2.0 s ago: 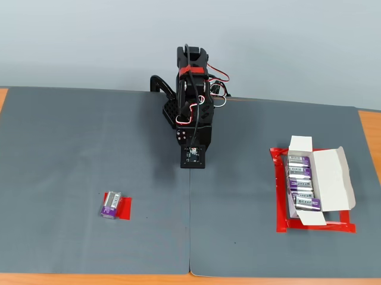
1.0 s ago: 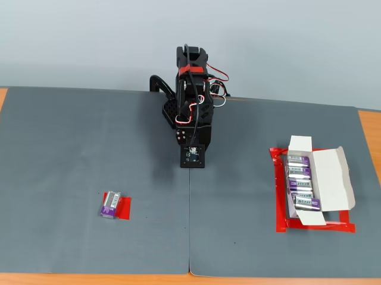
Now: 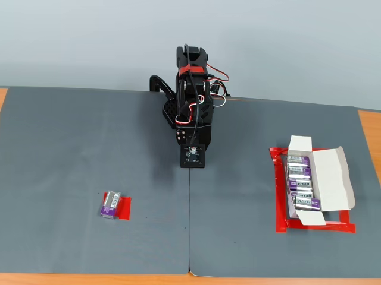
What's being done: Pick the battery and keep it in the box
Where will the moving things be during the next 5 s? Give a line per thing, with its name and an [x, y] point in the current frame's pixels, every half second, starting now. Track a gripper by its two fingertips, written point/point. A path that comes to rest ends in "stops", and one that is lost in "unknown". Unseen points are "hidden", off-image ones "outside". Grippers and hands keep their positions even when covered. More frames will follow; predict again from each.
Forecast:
gripper: [192, 167]/[192, 167] [192, 167]/[192, 167] [192, 167]/[192, 167] [192, 167]/[192, 167] [193, 167]/[192, 167] [193, 172]/[193, 172] [156, 177]/[155, 177] [137, 187]/[137, 187] [119, 194]/[119, 194] [119, 199]/[105, 194] [116, 204]/[97, 197]

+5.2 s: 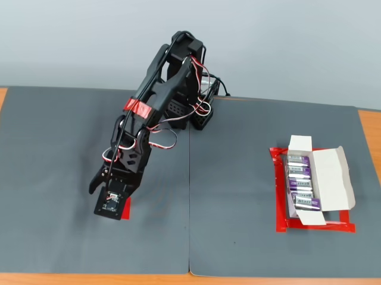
purple and silver battery: hidden hidden hidden hidden hidden hidden hidden hidden [153, 207] [191, 210] [253, 202]
gripper: [118, 204]/[98, 197] [120, 204]/[100, 198] [120, 209]/[100, 203] [120, 209]/[100, 203] [119, 210]/[100, 204] [119, 209]/[111, 207] [119, 210]/[112, 207] [126, 211]/[118, 208] [137, 207]/[129, 205] [194, 216]/[185, 216] [255, 206]/[249, 210]

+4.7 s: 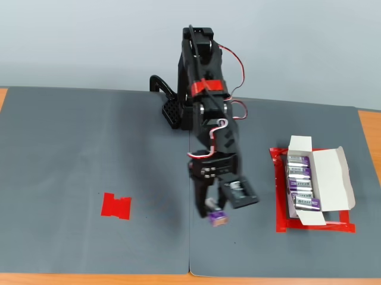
purple and silver battery: [216, 212] [278, 195] [292, 187] [306, 180] [310, 179] [307, 182] [304, 185] stops
gripper: [217, 215]/[208, 217] [277, 196]/[272, 200] [310, 178]/[307, 184] [313, 174]/[312, 180] [314, 173]/[313, 179] [314, 173]/[313, 182] [314, 173]/[313, 184] [319, 157]/[318, 162] [301, 135]/[301, 135] [234, 147]/[234, 147] [196, 160]/[196, 160]

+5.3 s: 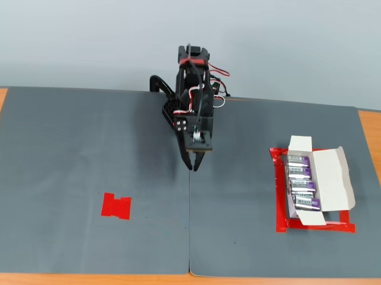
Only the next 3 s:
gripper: [192, 170]/[192, 170] [192, 180]/[192, 180] [192, 174]/[192, 174] [191, 169]/[191, 169] stops

